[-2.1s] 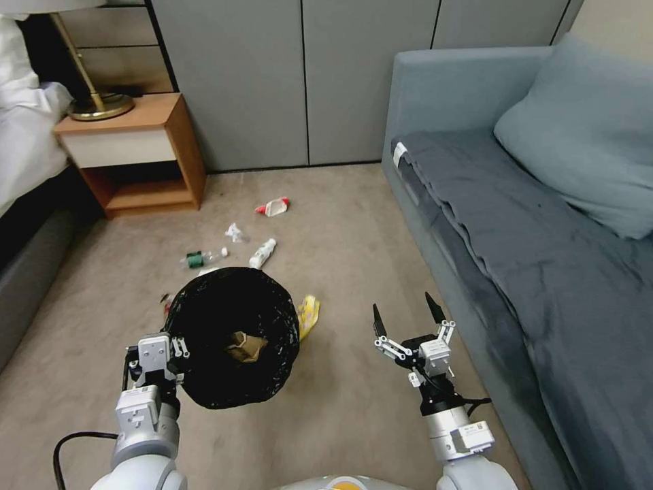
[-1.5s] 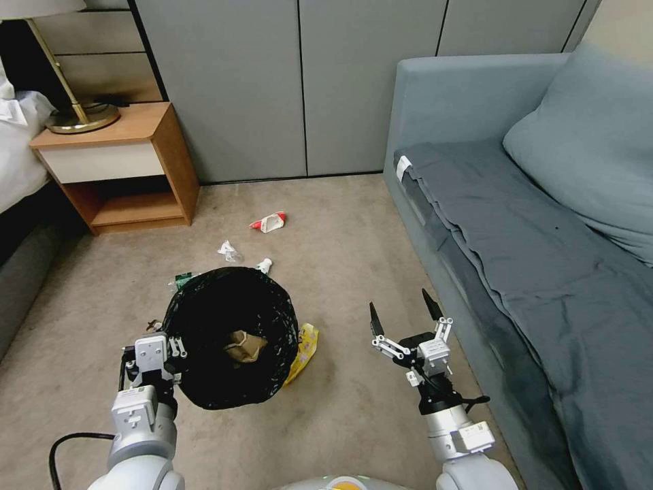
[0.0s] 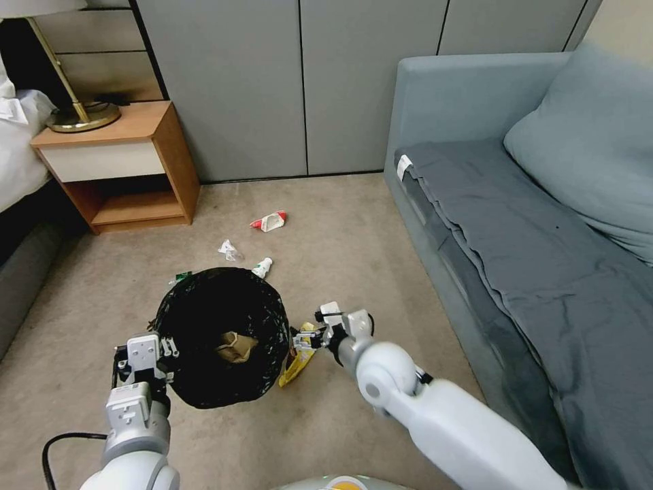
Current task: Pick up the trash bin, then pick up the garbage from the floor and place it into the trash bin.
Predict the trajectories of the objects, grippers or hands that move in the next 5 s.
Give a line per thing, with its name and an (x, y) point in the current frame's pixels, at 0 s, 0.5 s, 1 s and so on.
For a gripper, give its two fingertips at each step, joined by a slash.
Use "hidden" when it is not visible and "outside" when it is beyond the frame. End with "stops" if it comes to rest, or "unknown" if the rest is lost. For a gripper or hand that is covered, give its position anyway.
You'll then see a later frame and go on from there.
black-lined trash bin: (221, 338) (224, 342) (226, 345) (227, 348) (228, 350) (229, 351) (228, 353) (228, 353) (228, 352) (230, 350) (235, 353)
yellow snack bag: (299, 353) (299, 353) (299, 353) (299, 353) (299, 353) (299, 354) (298, 353) (297, 348) (306, 338) (313, 321) (301, 295)
crumpled brown paper: (237, 347) (237, 351) (238, 355) (238, 358) (239, 359) (240, 360) (240, 361) (240, 361) (240, 360) (241, 359) (247, 362)
robot's left gripper: (159, 321)/(160, 320) (162, 326)/(162, 326) (164, 329)/(164, 329) (164, 331)/(164, 331) (166, 332)/(166, 332) (167, 333)/(167, 333) (167, 334)/(167, 334) (167, 335)/(167, 335) (167, 334)/(168, 334) (166, 330)/(166, 330) (176, 332)/(176, 332)
robot's right gripper: (327, 316)/(291, 329) (327, 328)/(294, 343) (333, 332)/(302, 346) (335, 330)/(306, 345) (324, 320)/(296, 336) (320, 323)/(293, 340) (319, 330)/(299, 343) (315, 336)/(309, 340) (319, 336)/(319, 336) (342, 314)/(342, 314) (338, 254)/(338, 254)

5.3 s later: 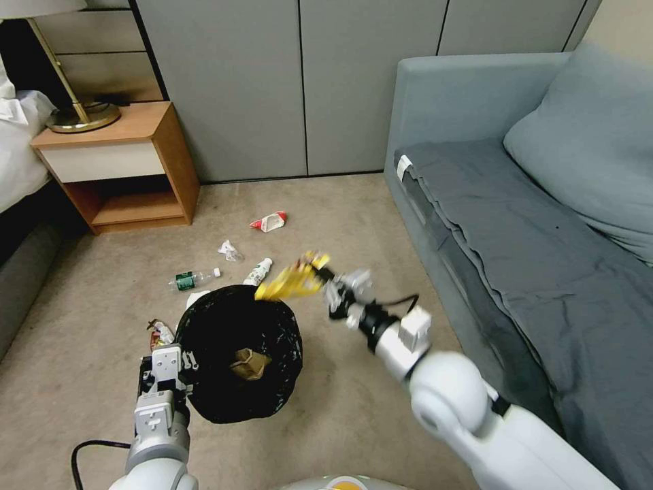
yellow snack bag: (294, 280) (272, 308) (250, 337) (243, 353) (245, 360) (247, 368) (246, 369) (247, 367) stops
small white bottle: (258, 274) (258, 274) (258, 274) (258, 274) (258, 274) (258, 274) (258, 274) (260, 273) (280, 271) (322, 265) (353, 265)
white paper tissue: (196, 312) (196, 312) (196, 312) (196, 312) (196, 312) (196, 312) (196, 312) (199, 311) (221, 304) (266, 290) (295, 286)
robot's right gripper: (310, 270)/(310, 270) (284, 314)/(283, 314) (262, 326)/(262, 326) (266, 319)/(254, 330) (279, 312)/(245, 342) (283, 307)/(243, 342) (334, 247)/(282, 276) (391, 276)/(339, 289) (388, 289)/(337, 303) stops

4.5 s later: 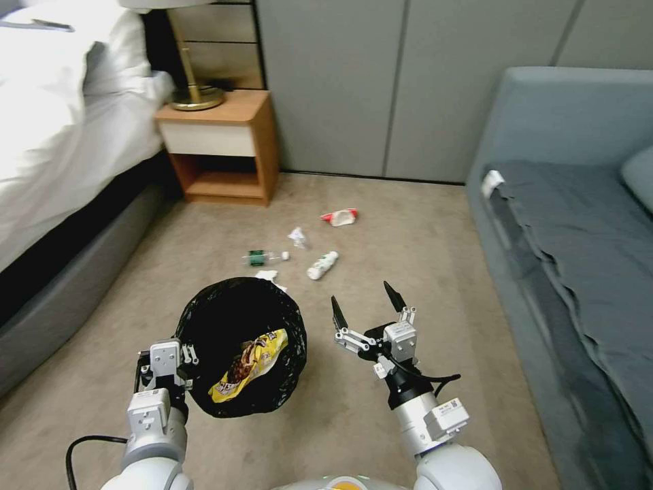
black-lined trash bin: (241, 347) (243, 348) (242, 350) (242, 350) (242, 350) (242, 351) (242, 352) (241, 353) (241, 355) (241, 359) (241, 364)
yellow snack bag: (250, 365) (251, 366) (251, 369) (250, 369) (250, 369) (250, 369) (249, 370) (249, 372) (248, 373) (249, 377) (248, 381)
small white bottle: (322, 265) (353, 265) (353, 273) (356, 312) (355, 334) stops
white paper tissue: (266, 290) (295, 286) (295, 293) (291, 334) (287, 361) stops
crumpled brown paper: (251, 357) (252, 358) (252, 360) (252, 360) (252, 360) (252, 361) (251, 362) (251, 363) (250, 364) (251, 368) (250, 372)
robot's left gripper: (182, 328)/(183, 328) (185, 328)/(185, 328) (184, 329)/(185, 329) (184, 330)/(185, 330) (184, 330)/(185, 330) (184, 330)/(184, 330) (183, 329)/(184, 329) (184, 331)/(185, 331) (183, 334)/(184, 334) (183, 337)/(183, 337) (183, 342)/(183, 342)
robot's right gripper: (384, 285)/(334, 300) (386, 285)/(336, 299) (389, 284)/(339, 297) (390, 284)/(340, 296) (390, 282)/(340, 295) (395, 293)/(348, 301) (390, 332)/(350, 331) (377, 343)/(343, 336) (370, 341)/(336, 335) (370, 342)/(338, 338) (366, 346)/(335, 343)

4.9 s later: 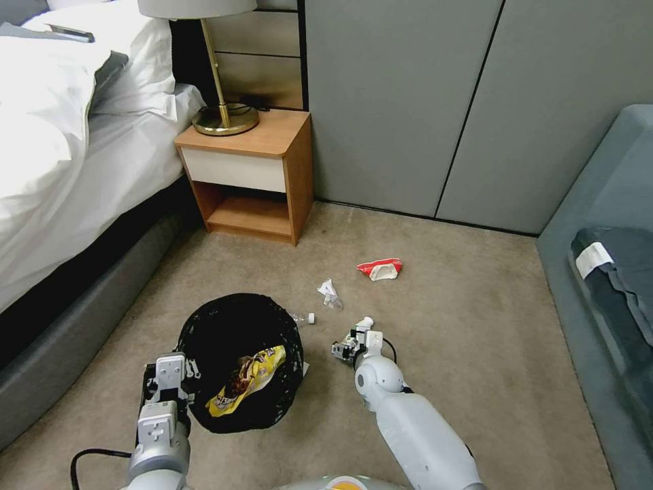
yellow snack bag: (248, 381) (248, 382) (248, 384) (248, 381) (250, 377) (250, 377) (249, 379) (247, 380) (245, 381) (235, 377) (234, 373)
small white bottle: (355, 337) (356, 336) (357, 336) (359, 334) (340, 268) (306, 286) (269, 329) (261, 363) (259, 394) (243, 392) (237, 386)
crumpled brown paper: (250, 372) (250, 373) (250, 374) (250, 372) (252, 368) (254, 367) (257, 367) (259, 362) (261, 357) (252, 358) (252, 354)
robot's left gripper: (183, 341)/(183, 341) (185, 344)/(185, 344) (185, 343)/(185, 343) (184, 342)/(184, 342) (184, 337)/(185, 337) (189, 336)/(190, 336) (193, 336)/(194, 336) (195, 335)/(196, 335) (194, 336)/(194, 336) (185, 338)/(185, 338) (179, 332)/(180, 332)
robot's right gripper: (367, 347)/(336, 344) (367, 341)/(336, 337) (366, 340)/(349, 338) (362, 338)/(356, 338) (349, 259)/(344, 260) (274, 305)/(269, 310) (260, 336)/(255, 341) (274, 325)/(245, 356) (281, 307)/(237, 352) (379, 235)/(320, 259) (414, 285)/(361, 298)

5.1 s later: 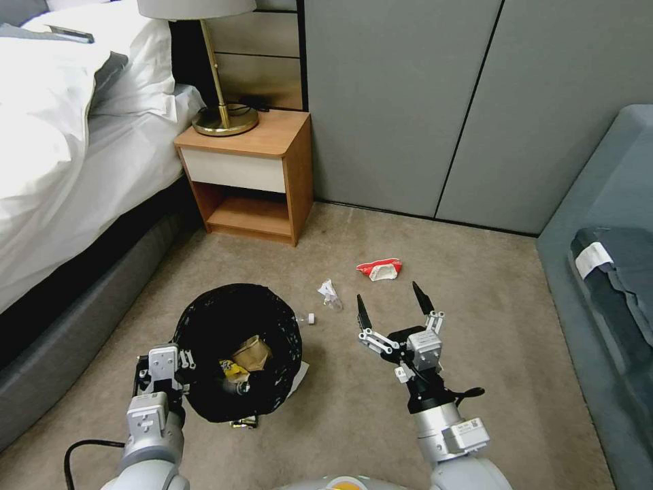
white paper tissue: (287, 365) (298, 365) (304, 363) stops
robot's right gripper: (412, 285)/(359, 298) (400, 281)/(348, 295) (393, 286)/(343, 302) (383, 288)/(337, 303) (348, 308)/(315, 328) (325, 328)/(298, 353) (326, 340)/(302, 365) (316, 345)/(303, 359) (307, 351)/(307, 352) stops

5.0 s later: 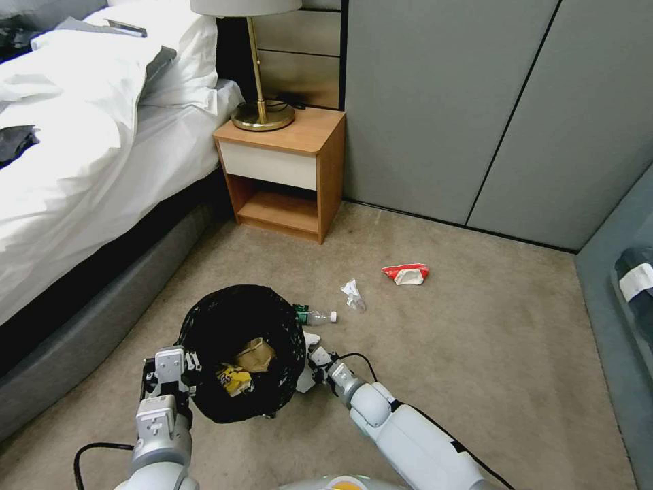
white paper tissue: (306, 363) (305, 365) (305, 366) (304, 366) (303, 369) (303, 369) (303, 367) (307, 362) (316, 342) (328, 296) (302, 296)
robot's right gripper: (308, 351)/(307, 353) (314, 347)/(299, 363) (321, 339)/(296, 365) (318, 340)/(294, 366) (315, 346)/(290, 373) (312, 340)/(291, 366) (303, 344)/(294, 355) (301, 346)/(301, 347) (317, 333)/(317, 333) (332, 298)/(332, 298) (323, 232)/(323, 232)

